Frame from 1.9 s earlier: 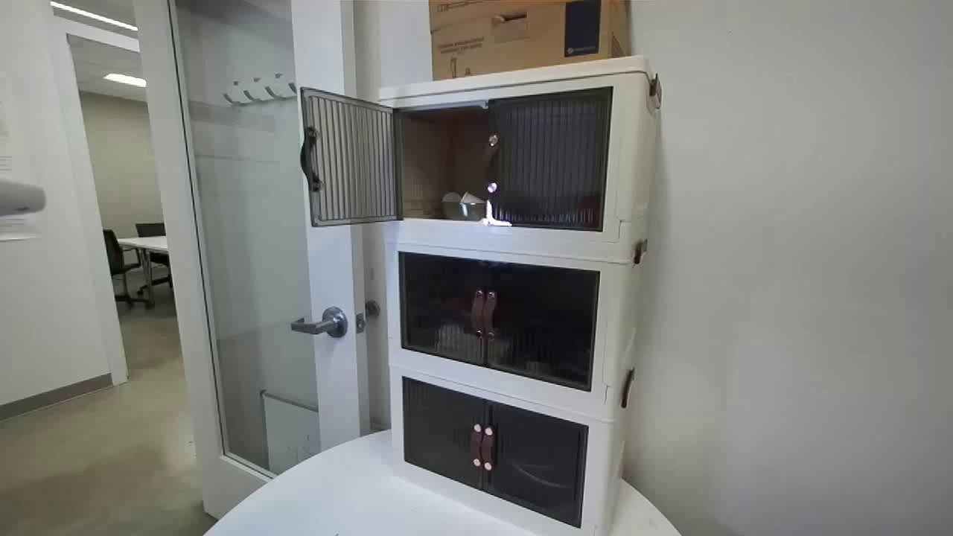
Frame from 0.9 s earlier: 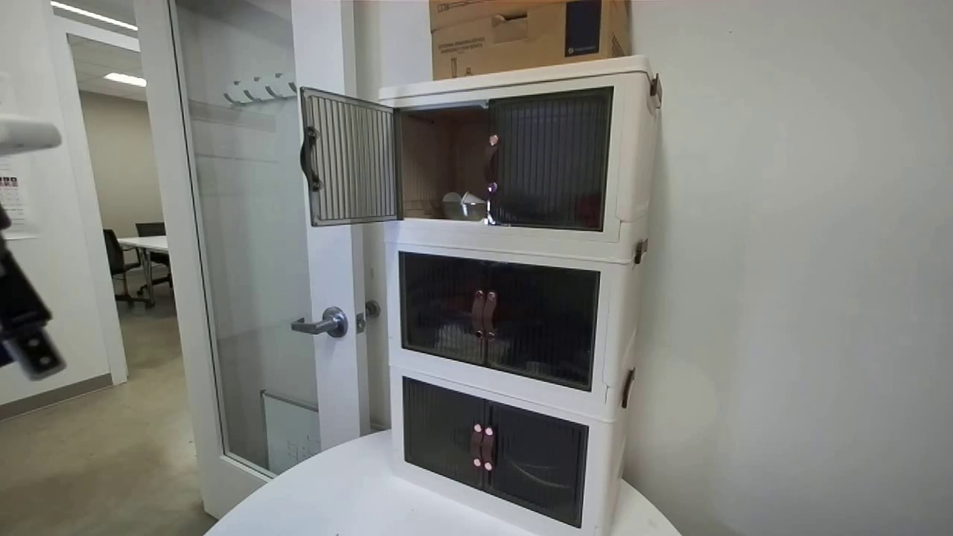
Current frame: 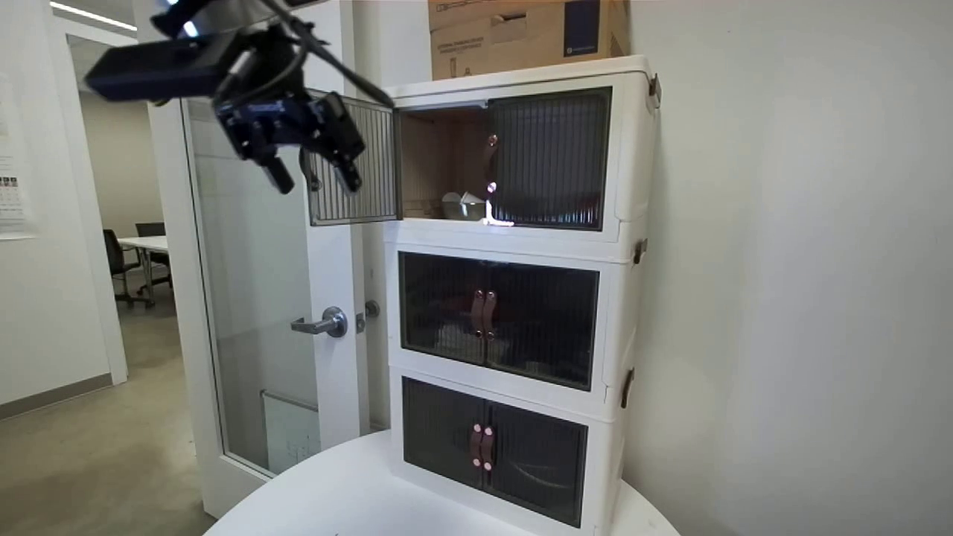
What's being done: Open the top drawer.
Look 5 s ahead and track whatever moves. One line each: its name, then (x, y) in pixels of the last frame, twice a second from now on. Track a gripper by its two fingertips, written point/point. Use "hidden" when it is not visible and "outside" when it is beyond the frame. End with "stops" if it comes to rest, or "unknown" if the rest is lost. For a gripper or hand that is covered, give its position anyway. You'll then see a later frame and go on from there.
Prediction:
gripper: (353, 195)/(291, 193) (418, 156)/(357, 153) (427, 153)/(366, 151) (439, 166)/(379, 164) (440, 179)/(380, 181) (506, 131)/(448, 145) (535, 121)/(477, 118) (530, 154)/(477, 142) (498, 158)/(448, 144) (482, 172)/(435, 156) (476, 173)/(430, 153)

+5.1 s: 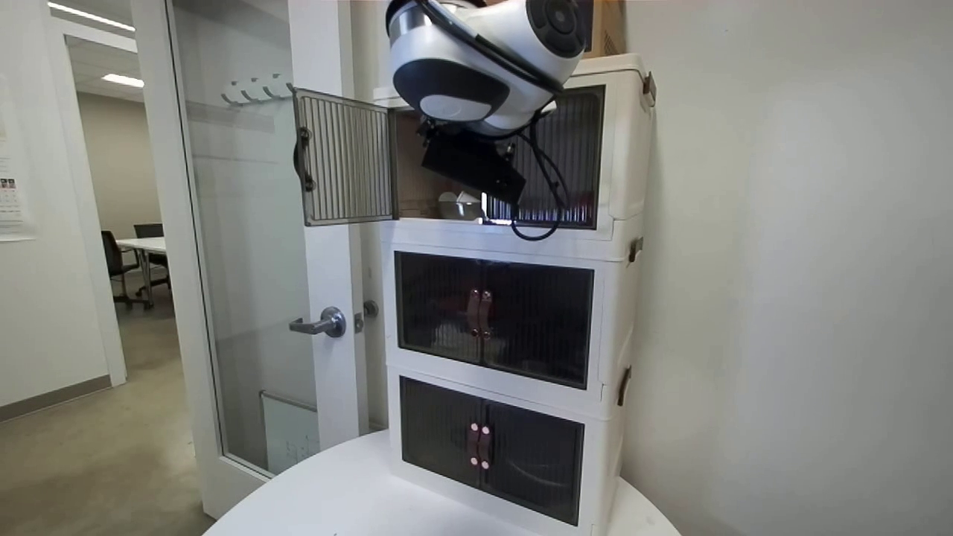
dark ribbed translucent cabinet door: (541, 159) (528, 158) stops
gripper: (474, 172)/(428, 152) (460, 174)/(412, 151) (453, 172)/(397, 151) (477, 139)/(412, 141) (552, 93)/(479, 124) (477, 80)/(398, 115) (334, 47)/(254, 57) (388, 83)/(320, 94) (451, 117)/(393, 131) (456, 115)/(402, 129) (455, 108)/(404, 123)

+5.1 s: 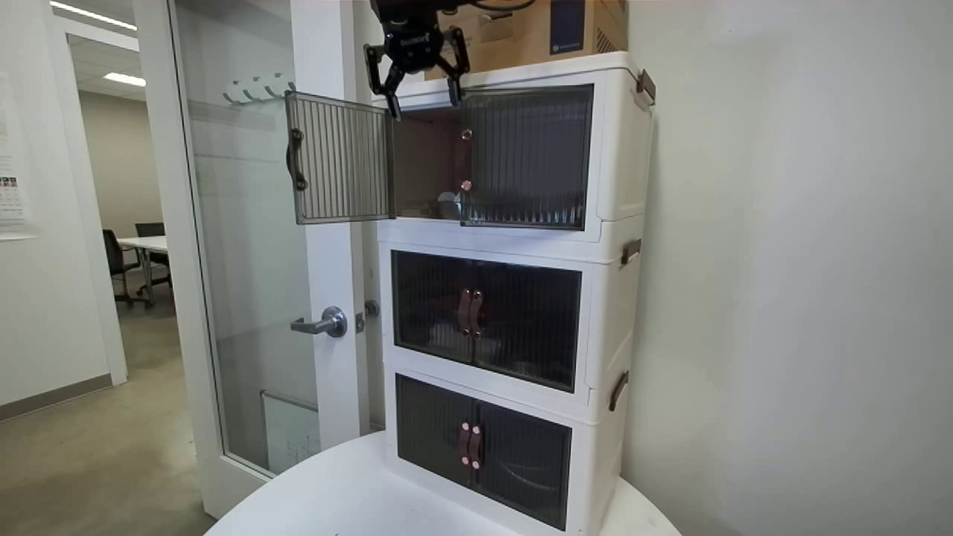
dark ribbed translucent cabinet door: (526, 158) (526, 158) (526, 157) (526, 155) (526, 154) (526, 153) (526, 153) (529, 153) (538, 151) (569, 147) (575, 146)
gripper: (455, 107)/(403, 122) (452, 107)/(402, 124) (496, 114)/(447, 137) (506, 82)/(451, 110) (504, 35)/(441, 66) (490, 1)/(427, 35) (499, 14)/(440, 44) (489, 91)/(435, 106) (503, 103)/(447, 120) (581, 48)/(516, 89) (612, 27)/(543, 75)

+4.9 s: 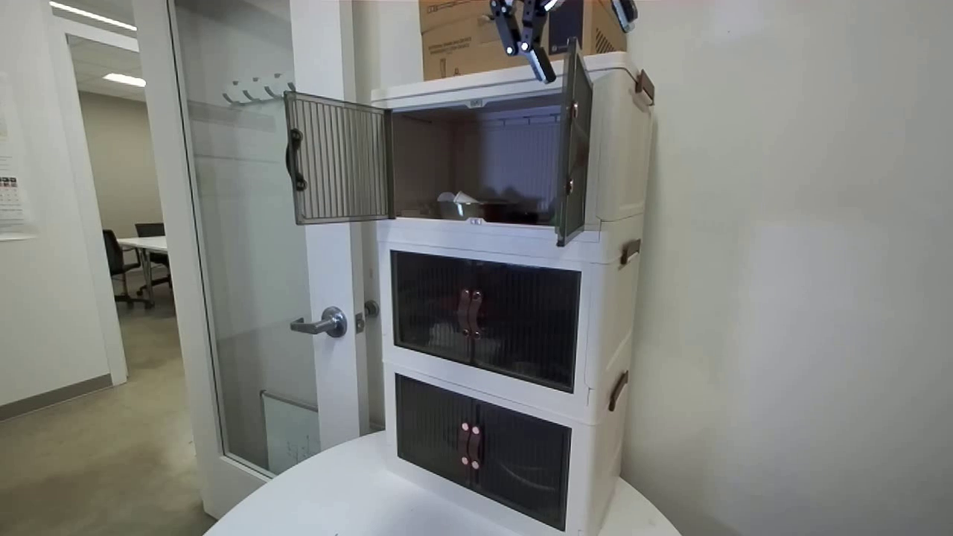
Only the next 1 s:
gripper: (630, 28)/(557, 79) outside/(462, 35) (417, 44)/(364, 55)

